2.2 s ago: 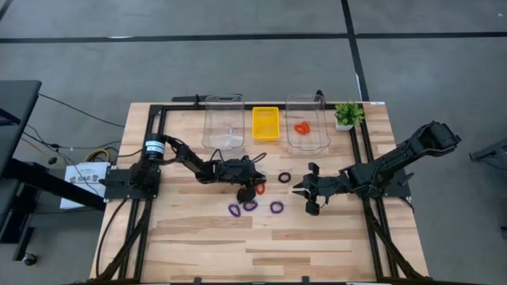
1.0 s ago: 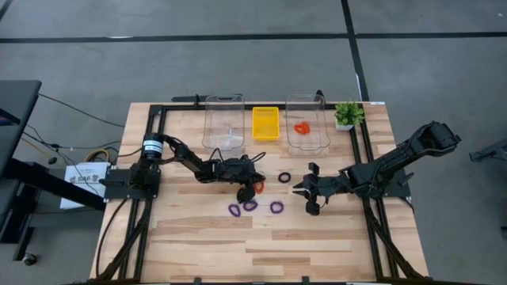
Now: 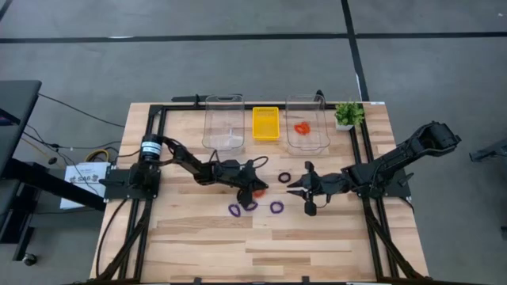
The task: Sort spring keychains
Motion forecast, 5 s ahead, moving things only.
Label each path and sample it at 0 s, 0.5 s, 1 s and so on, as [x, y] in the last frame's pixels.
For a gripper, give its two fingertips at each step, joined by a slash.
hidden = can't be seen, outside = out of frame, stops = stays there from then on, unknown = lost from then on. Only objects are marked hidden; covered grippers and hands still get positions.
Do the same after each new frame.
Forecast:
red spring keychain: [258, 192] [260, 192] [254, 186] [254, 192] [256, 188] [256, 183] [256, 184] [255, 183] stops
robot's left gripper: [268, 188]/[268, 188] [268, 190]/[268, 191] [261, 186]/[261, 186] [261, 192]/[261, 192] [264, 182]/[264, 182] [264, 179]/[264, 179] stops
robot's right gripper: [287, 191]/[287, 187] [282, 188]/[282, 184] [278, 165]/[279, 161] [271, 168]/[272, 164] [262, 181]/[261, 178] [261, 186]/[260, 182] [260, 183]/[260, 179] [259, 182]/[259, 178] [259, 181]/[259, 180] stops

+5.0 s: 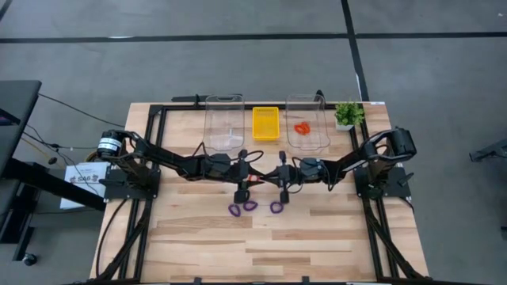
red spring keychain: [253, 180] [256, 180] [267, 173] [281, 153] [299, 130] [305, 118] hidden hidden hidden hidden [295, 130]
robot's left gripper: [264, 177]/[264, 183] [263, 177]/[263, 183] [261, 175]/[261, 181] [261, 175]/[261, 181] [256, 179]/[256, 185] [252, 181]/[252, 187] stops
robot's right gripper: [259, 177]/[259, 177] [260, 177]/[260, 176] [271, 180]/[271, 180] [284, 158]/[284, 158] [300, 133]/[300, 133] [304, 117]/[304, 117] [304, 126]/[304, 125] [301, 128]/[301, 127] [299, 127]/[302, 125] [286, 117]/[289, 114] [273, 166]/[274, 161]

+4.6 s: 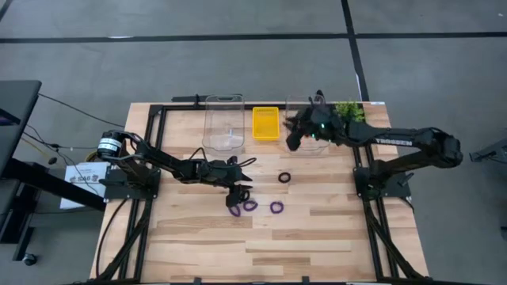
robot's right gripper: [283, 123]/[285, 120] [273, 173]/[273, 169] [285, 179]/[285, 175] [289, 178]/[289, 175] [290, 172]/[290, 169] [289, 171]/[289, 167] [287, 172]/[286, 168] [284, 180]/[283, 176] [282, 179]/[281, 176] stops

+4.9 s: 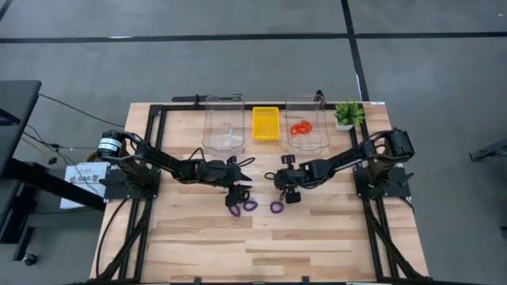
robot's right gripper: [280, 181]/[280, 179] [279, 184]/[279, 183] [272, 186]/[272, 185] [268, 184]/[268, 183] [264, 185]/[264, 184] [263, 186]/[263, 185] [262, 176]/[262, 175] [258, 148]/[257, 147] [262, 133]/[262, 132] [262, 132]/[262, 130] [259, 128]/[259, 126]

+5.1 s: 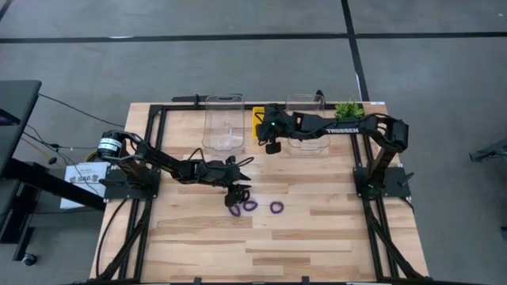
robot's left gripper: [251, 181]/[251, 186] [251, 181]/[251, 186] [251, 181]/[251, 186] [245, 191]/[244, 196] [241, 209]/[239, 215] [242, 201]/[242, 207] stops
robot's right gripper: [259, 127]/[259, 126] [262, 122]/[262, 118] [258, 123]/[259, 119] [275, 158]/[276, 154] [282, 181]/[283, 177] [279, 192]/[279, 188] [277, 195]/[278, 191] [276, 194]/[277, 190] [276, 188]/[278, 184] stops

